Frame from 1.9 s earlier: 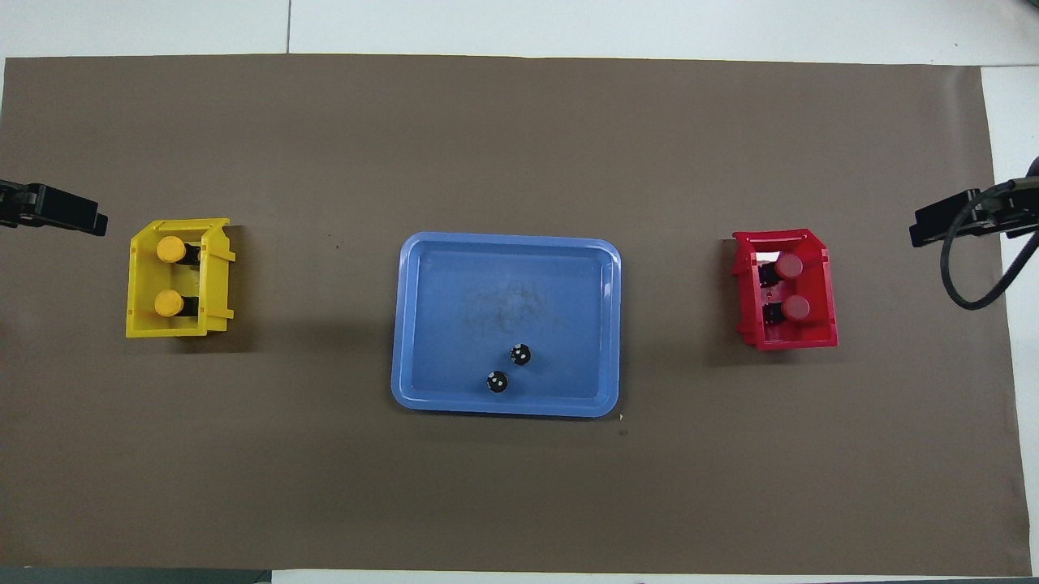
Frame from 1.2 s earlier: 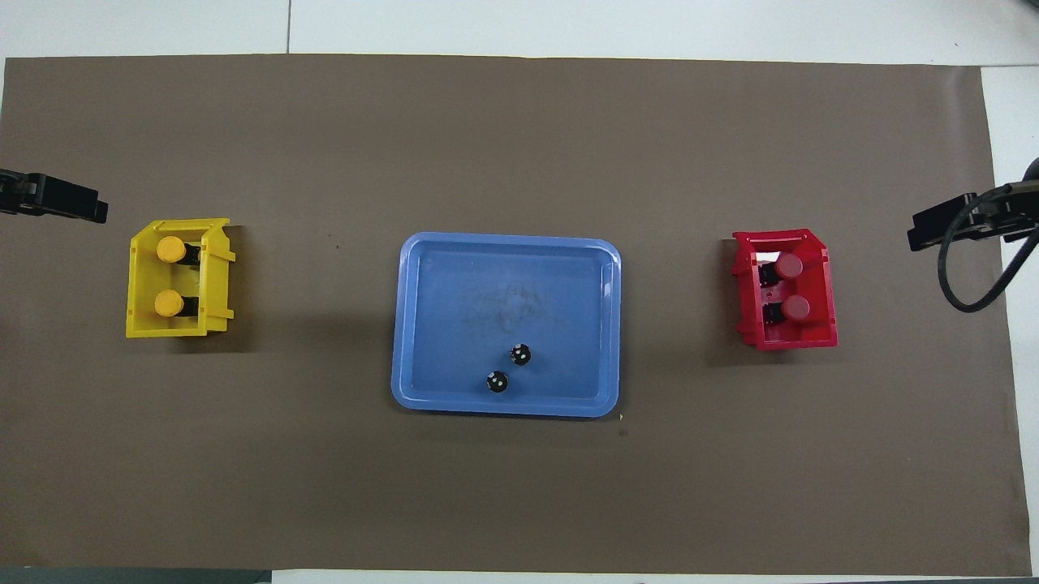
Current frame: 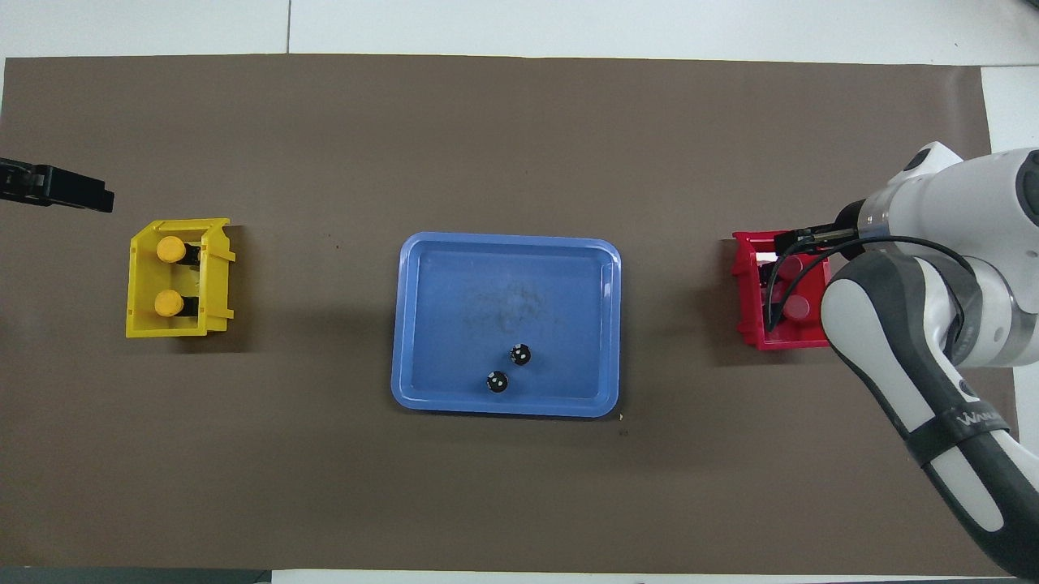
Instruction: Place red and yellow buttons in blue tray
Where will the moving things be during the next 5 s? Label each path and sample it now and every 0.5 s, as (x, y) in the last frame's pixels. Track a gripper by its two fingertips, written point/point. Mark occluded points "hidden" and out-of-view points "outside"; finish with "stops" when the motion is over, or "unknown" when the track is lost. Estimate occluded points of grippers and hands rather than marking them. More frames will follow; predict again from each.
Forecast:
red push button: (782, 268) (782, 268) (782, 268) (782, 268) hidden hidden hidden (528, 282) stops
yellow push button: (177, 251) (177, 251) (177, 251) (177, 251) (177, 251) (177, 251) (177, 251) (177, 251) (177, 251) (188, 251) (377, 244)
robot's left gripper: (100, 199)/(14, 190) (96, 199)/(10, 190) (92, 203)/(7, 196) (85, 203)/(0, 197) (78, 188)/outside (168, 206)/(117, 205) (185, 230)/(145, 229) (186, 236)/(143, 236) (190, 244)/(147, 244) (162, 224)/(134, 225) (386, 229)/(356, 233)
robot's right gripper: (836, 240)/(784, 246) (813, 245)/(767, 250) (805, 255)/(764, 259) (798, 260)/(773, 263) (800, 220)/(772, 224) (579, 250)/(551, 248) (542, 274)/(515, 272) (557, 276)/(514, 273) (736, 230)/(680, 233) (815, 278)/(767, 285) (827, 290)/(783, 296)

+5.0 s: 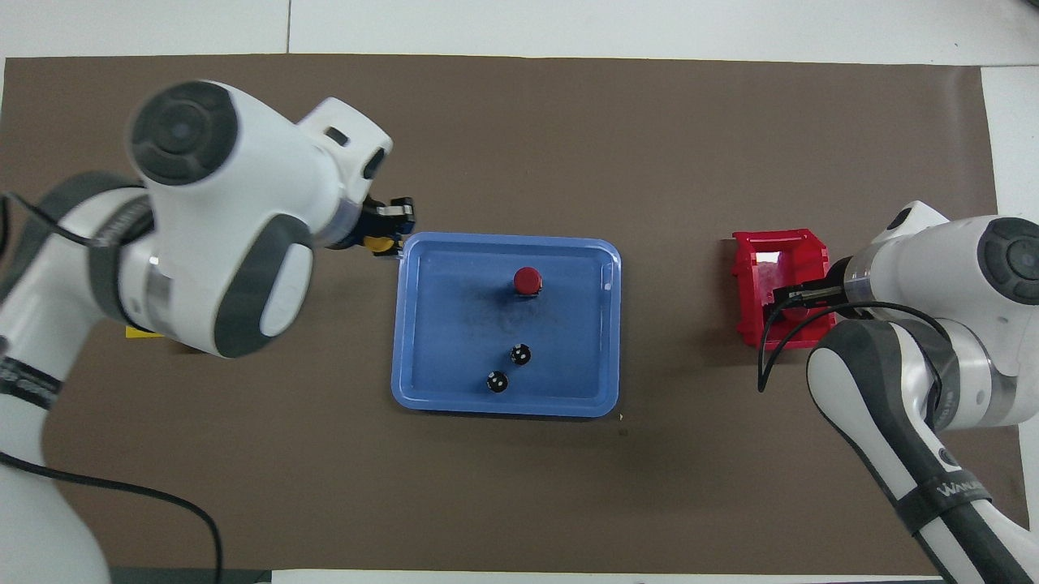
red push button: (787, 310) (787, 310) (787, 310) (787, 310) hidden hidden hidden (588, 287) stops
yellow push button: (385, 243) (454, 268) (470, 273) stops
yellow push button: hidden (175, 303) (175, 303) (175, 303) (175, 303) (175, 303) (175, 303) (172, 297) (163, 274) (253, 268) (389, 277)
robot's left gripper: (398, 232)/(369, 237) (475, 262)/(450, 267) (482, 252)/(424, 262) (224, 206)/(155, 214) (197, 249)/(154, 251) (176, 277)/(133, 279) (181, 289)/(138, 292) (175, 292)/(149, 295) (140, 256)/(110, 258) (265, 253)/(233, 257) (399, 263)/(371, 268)
robot's right gripper: (826, 290)/(783, 296) (815, 294)/(774, 300) (805, 306)/(773, 311) (817, 289)/(789, 293) (715, 245)/(686, 248) (617, 264)/(590, 265) (607, 276)/(581, 277) (606, 285)/(576, 287) (707, 238)/(640, 232) (912, 231)/(828, 221) (1030, 235)/(935, 226)

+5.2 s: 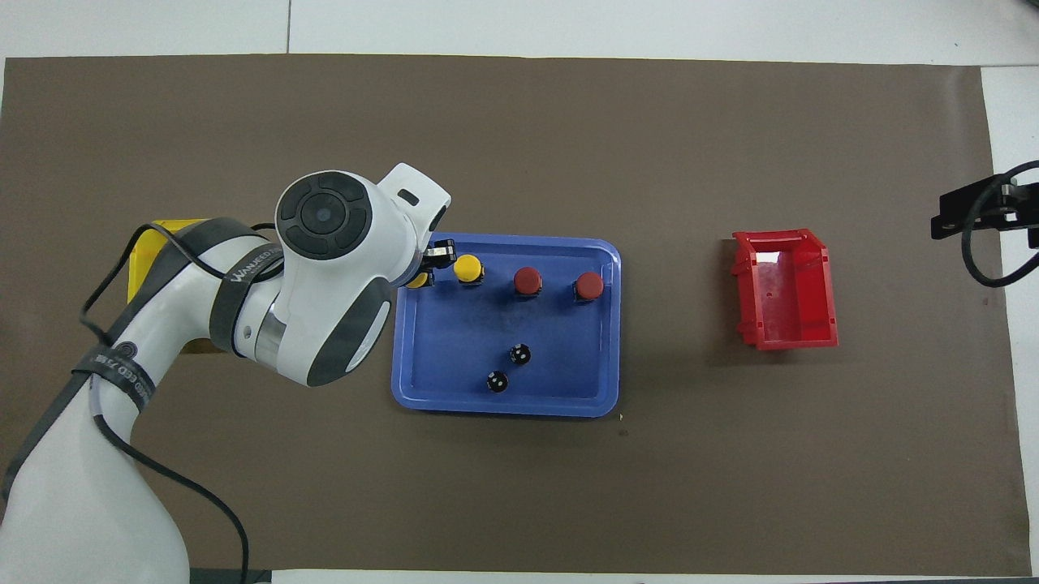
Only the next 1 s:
robot's left gripper: (423, 262)/(397, 266) (438, 259)/(403, 265) (389, 229)/(317, 235)

